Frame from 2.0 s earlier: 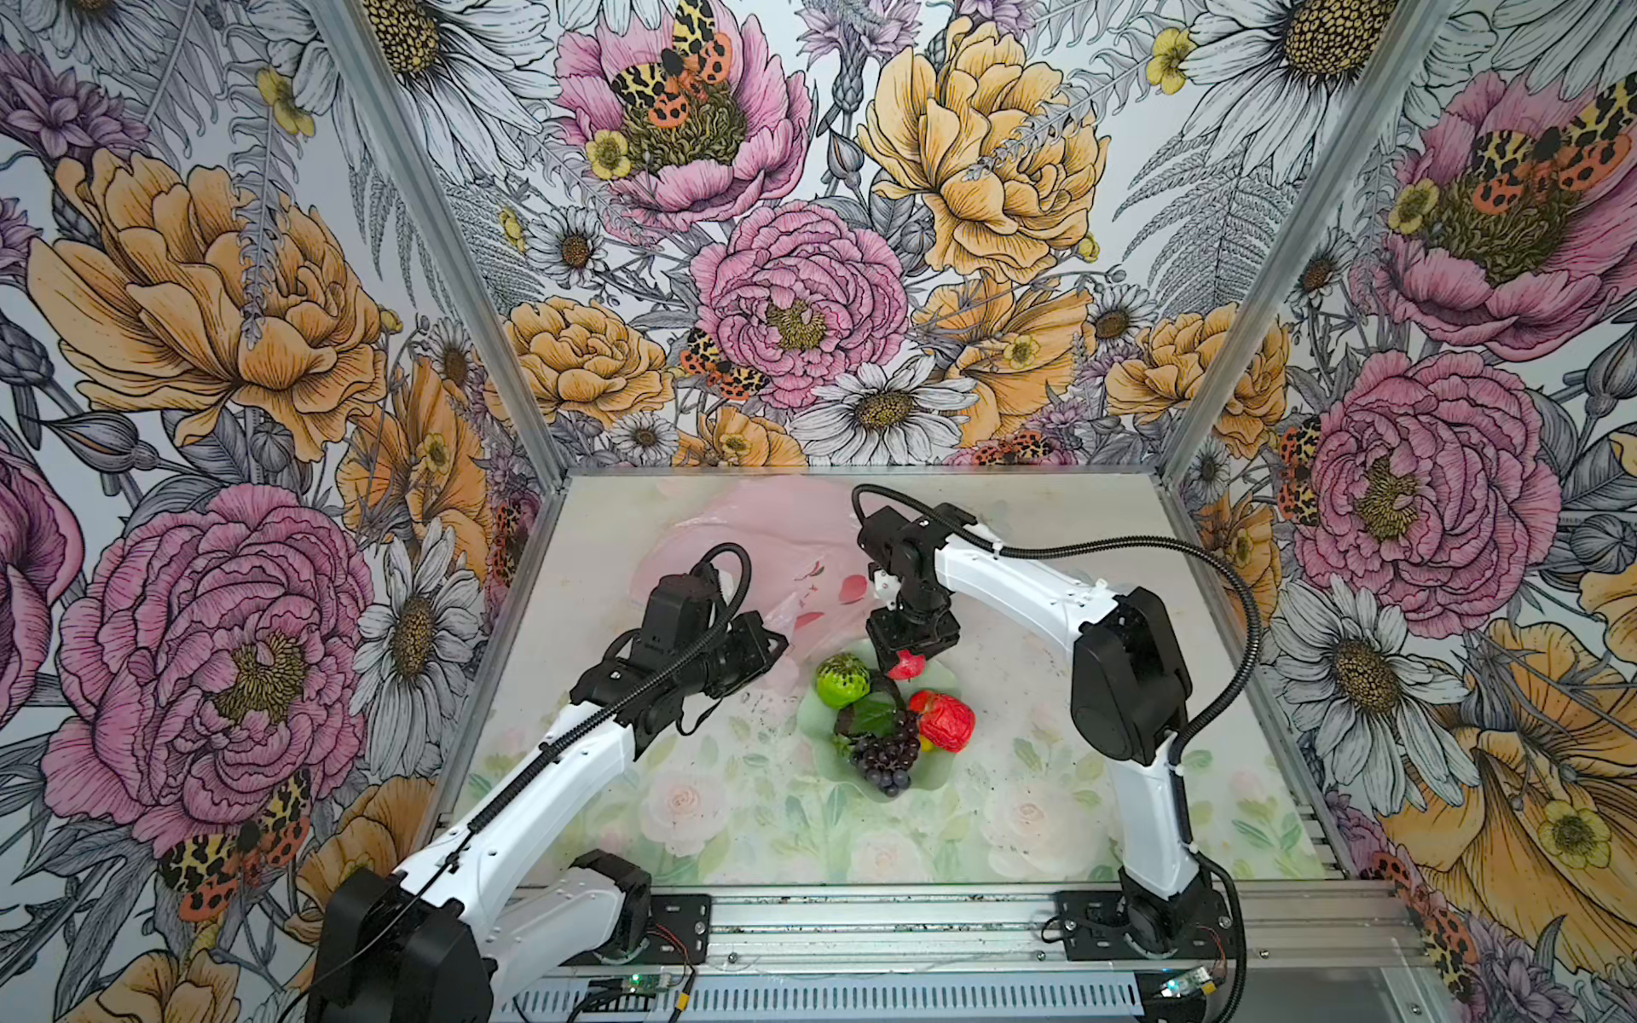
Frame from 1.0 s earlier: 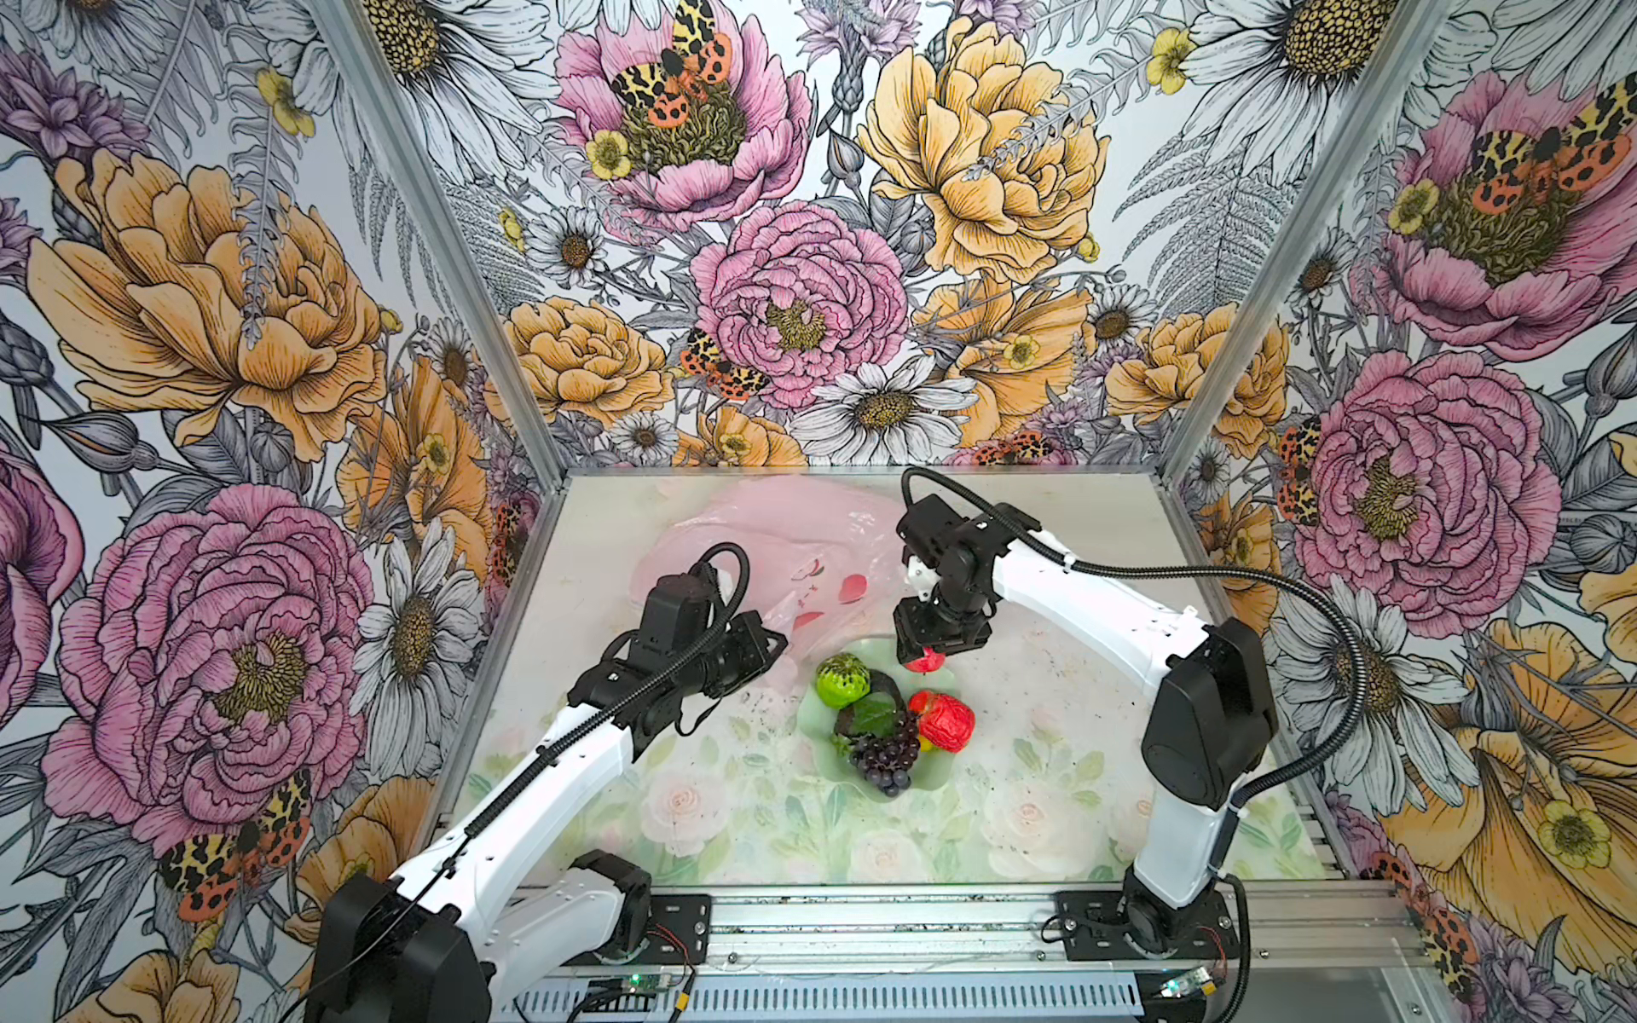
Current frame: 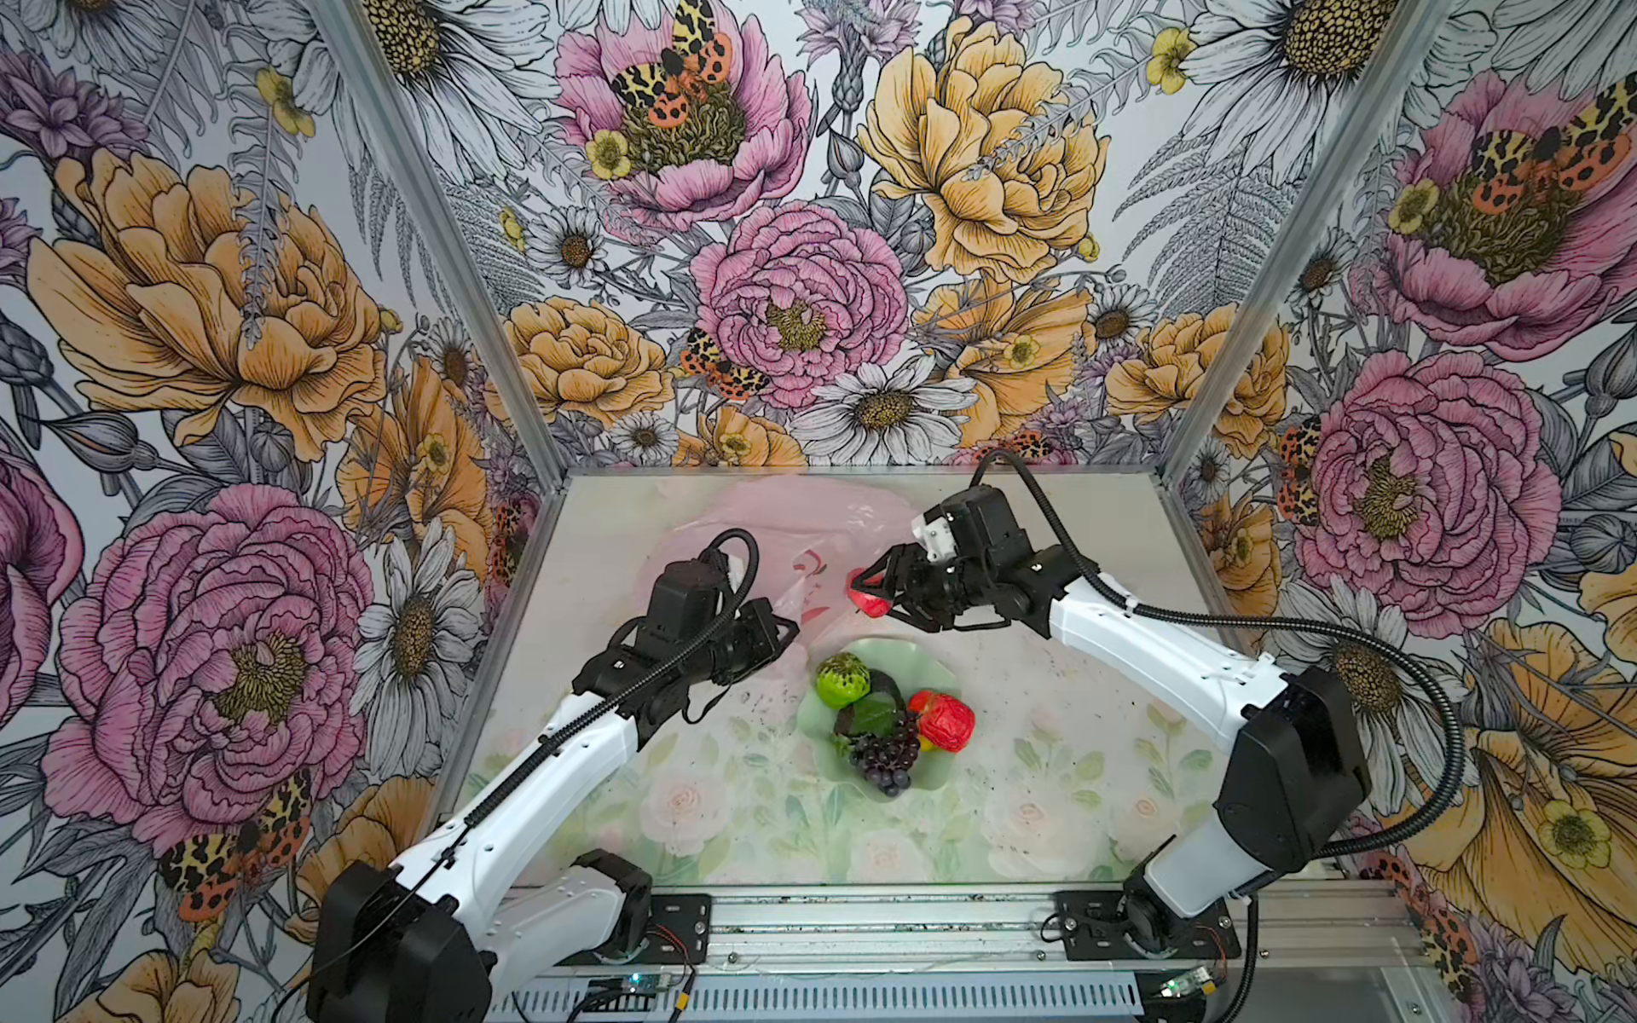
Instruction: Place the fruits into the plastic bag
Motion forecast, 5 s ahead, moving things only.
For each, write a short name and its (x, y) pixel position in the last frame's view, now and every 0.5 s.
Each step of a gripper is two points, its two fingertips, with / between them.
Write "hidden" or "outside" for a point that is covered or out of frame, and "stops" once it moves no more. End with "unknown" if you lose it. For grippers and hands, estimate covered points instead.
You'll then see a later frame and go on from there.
robot's left gripper: (796, 630)/(797, 629) (812, 630)/(813, 630) (823, 613)/(824, 613) (841, 604)/(842, 603) (847, 611)/(849, 610) (830, 631)/(831, 630) (811, 653)/(812, 653) (803, 647)/(804, 646) (797, 646)/(798, 646) stops
robot's right gripper: (856, 585)/(882, 607) (853, 576)/(876, 600) (835, 585)/(858, 610) (809, 559)/(829, 583) (817, 560)/(837, 586) (813, 547)/(839, 582) (827, 549)/(855, 583) (855, 557)/(889, 579) (928, 612)/(979, 610) (941, 701)/(994, 687) (933, 724)/(985, 709)

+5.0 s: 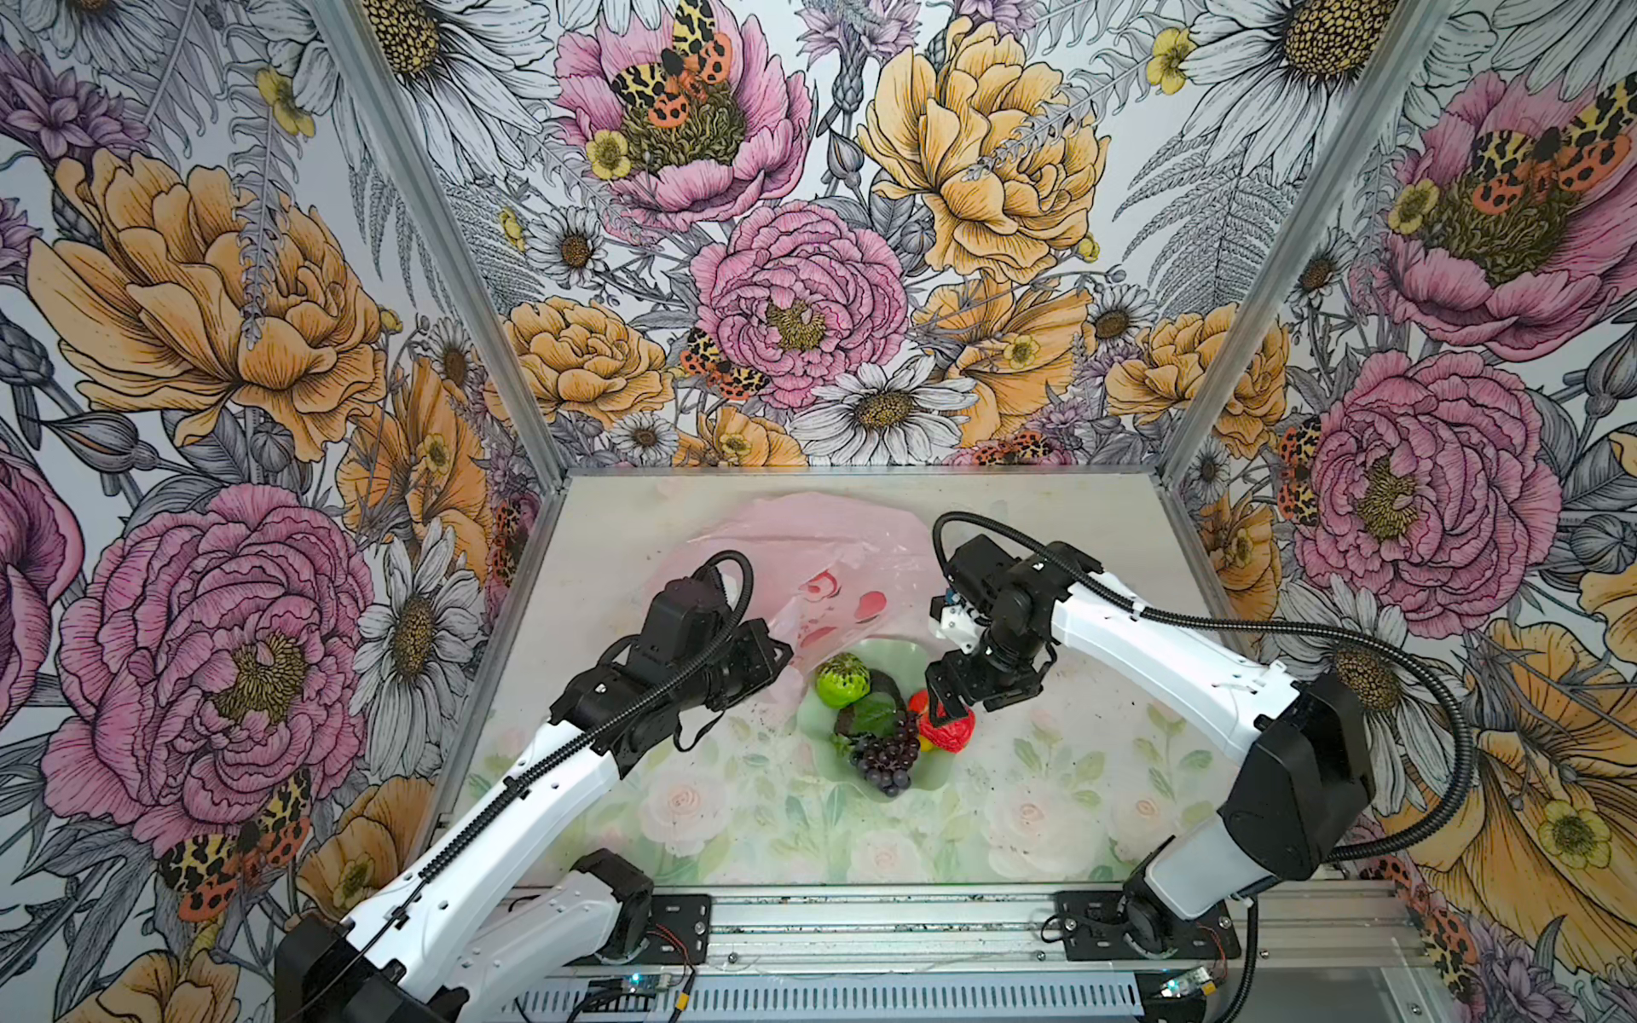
large red fruit: (941, 721) (941, 721) (942, 722) (944, 724) (949, 714) (941, 660) (896, 612) (859, 600) (845, 601) (832, 603) (826, 604)
robot's right gripper: (934, 723)/(986, 708) (924, 727)/(975, 713) (920, 731)/(973, 716) (925, 727)/(970, 716) (928, 712)/(971, 706) (918, 653)/(958, 657) (875, 587)/(906, 608) (842, 584)/(868, 611) (828, 589)/(853, 616) (817, 590)/(842, 616) (809, 590)/(834, 617)

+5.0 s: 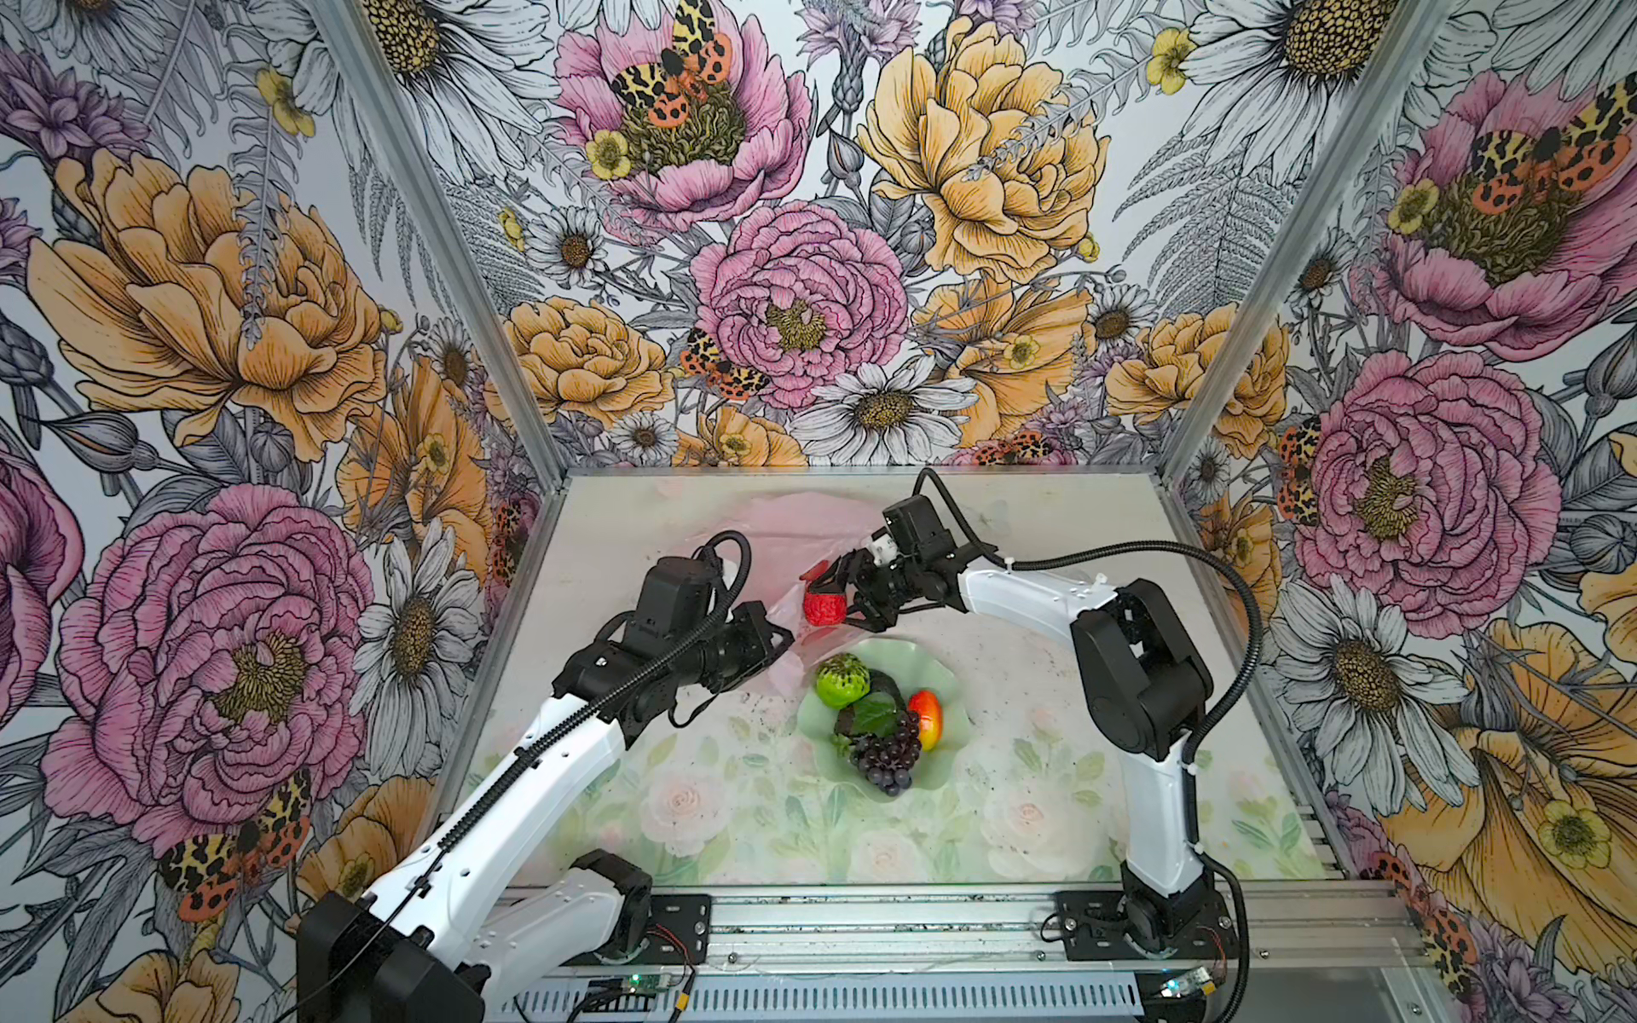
robot's right gripper: (809, 590)/(834, 617) (809, 583)/(832, 613) (808, 579)/(832, 613) (805, 573)/(833, 612) (809, 577)/(837, 616) (827, 556)/(856, 589) (850, 554)/(886, 569) (886, 581)/(926, 567) (867, 637)/(909, 600) (849, 679)/(891, 633) (824, 715)/(865, 662)

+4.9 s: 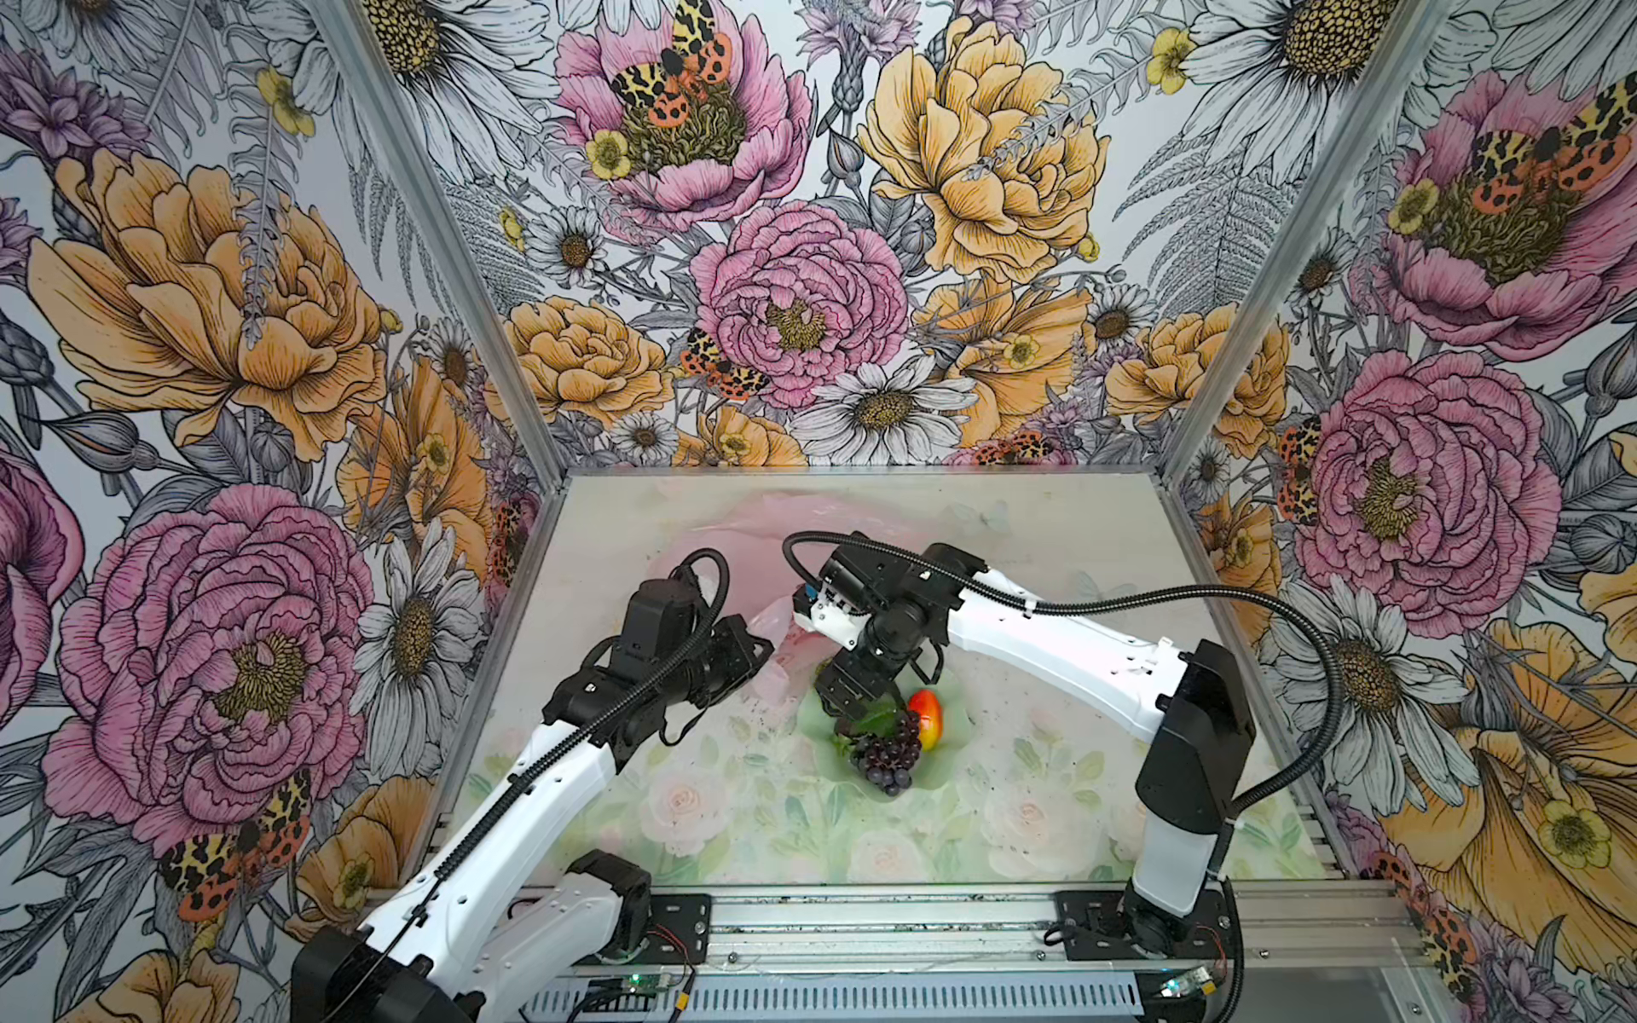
green fruit: (842, 680) hidden (842, 680) (843, 682) (844, 683) (844, 683) (846, 685) (851, 681) (870, 658) (893, 631) (908, 618)
robot's right gripper: (829, 711)/(871, 659) (824, 716)/(864, 659) (818, 704)/(862, 651) (821, 703)/(865, 658) (823, 704)/(862, 665) (826, 699)/(860, 668) (830, 698)/(864, 668) (831, 696)/(865, 669) (843, 666)/(881, 651) (870, 628)/(906, 635) (896, 607)/(925, 630)

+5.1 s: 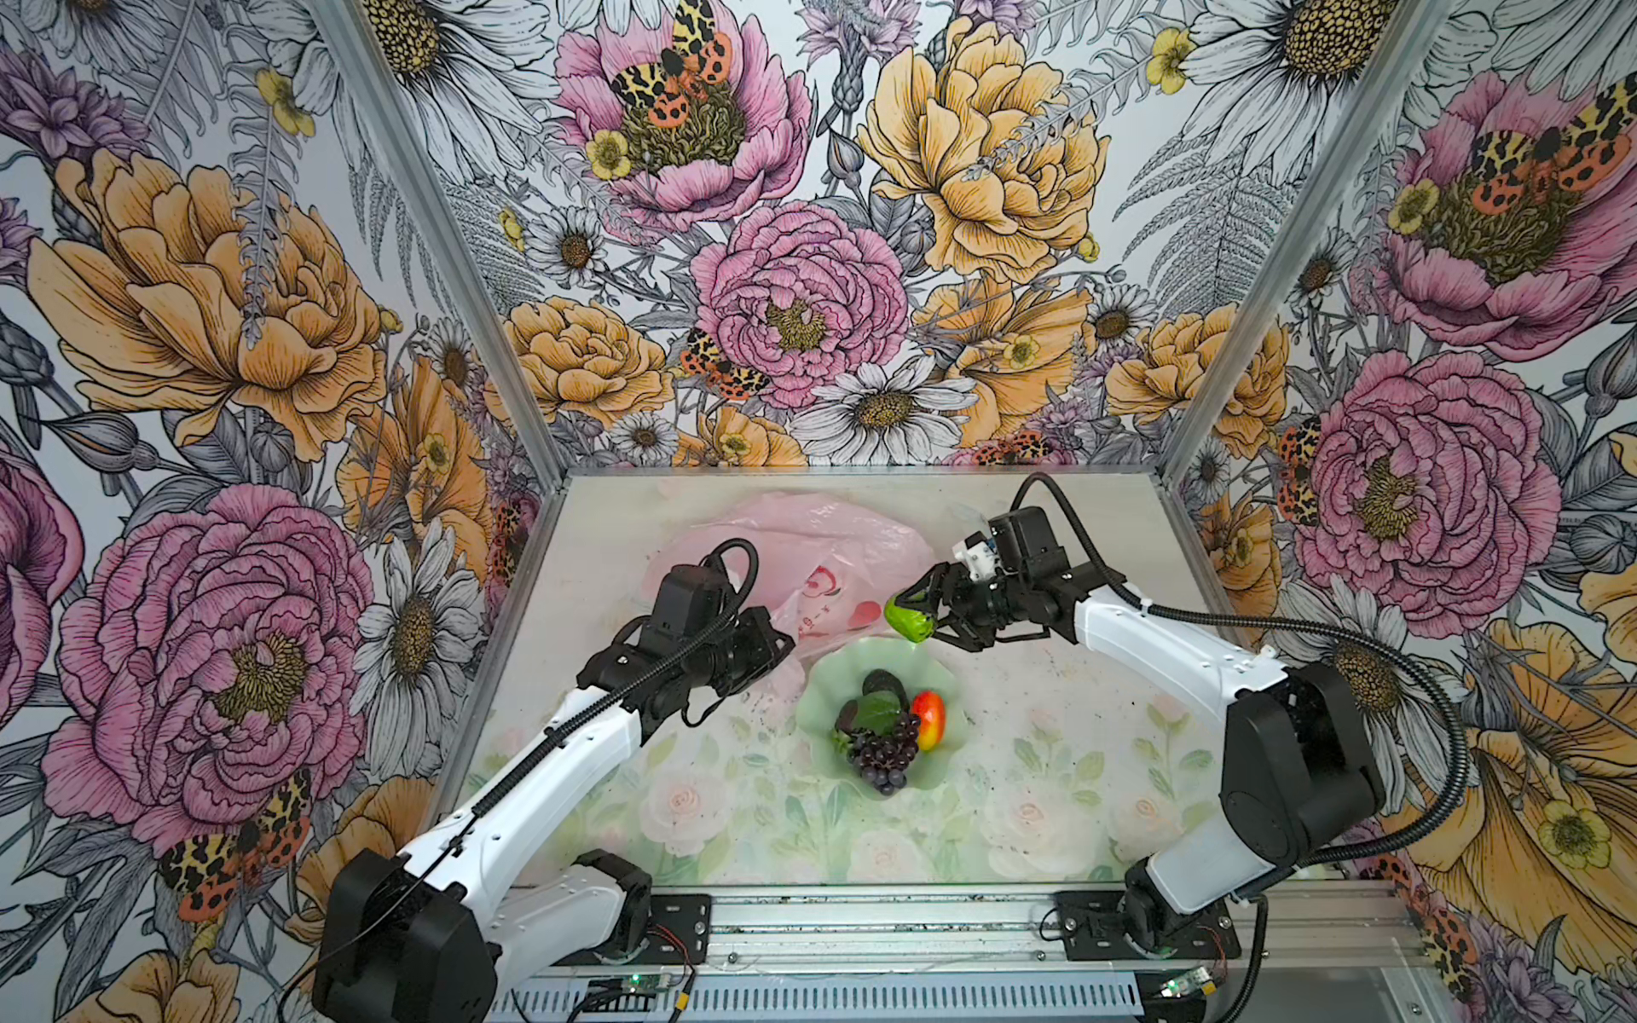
green fruit: (911, 616) (911, 609) (849, 604) (829, 605) (824, 607) (821, 609) hidden hidden hidden hidden hidden
robot's left gripper: (792, 644)/(793, 643) (798, 629)/(799, 628) (804, 630)/(805, 630) (801, 624)/(802, 623) (805, 617)/(806, 616) (806, 611)/(807, 611) (797, 630)/(798, 630) (790, 668)/(791, 667) (780, 669)/(781, 668) stops
robot's right gripper: (897, 604)/(924, 631) (905, 591)/(918, 629) (845, 586)/(860, 623) (806, 582)/(822, 618) (796, 585)/(812, 620) (791, 584)/(808, 618) (820, 541)/(831, 577) (834, 508)/(841, 544) (833, 516)/(840, 551) (838, 539)/(846, 574) (841, 549)/(850, 583)

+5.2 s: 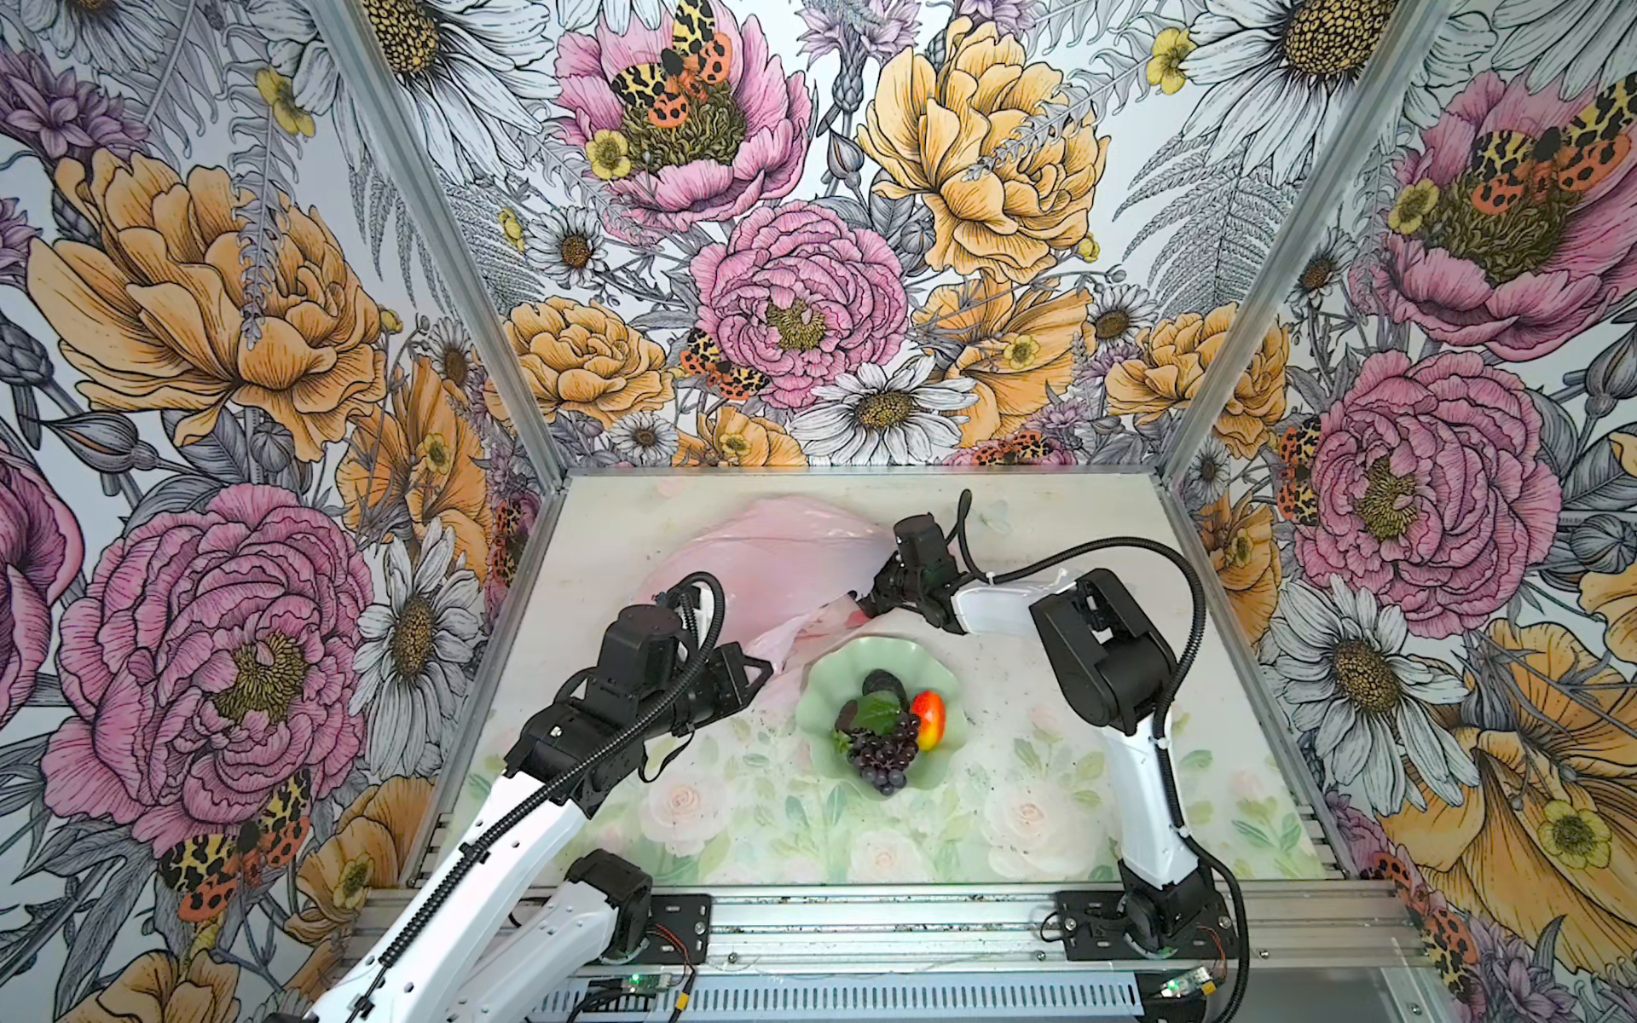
robot's left gripper: (769, 669)/(770, 669) (768, 670)/(769, 670) (767, 670)/(768, 670) (765, 668)/(766, 668) (765, 667)/(766, 666) (764, 651)/(764, 650) (767, 644)/(767, 644) stops
robot's right gripper: (841, 548)/(851, 588) (838, 541)/(851, 593) (834, 545)/(849, 598) (811, 532)/(825, 586) (805, 542)/(820, 598) (810, 575)/(833, 629) (818, 569)/(843, 619) (799, 552)/(825, 597) (853, 607)/(901, 632) (910, 673)/(982, 659) (895, 719)/(958, 698)

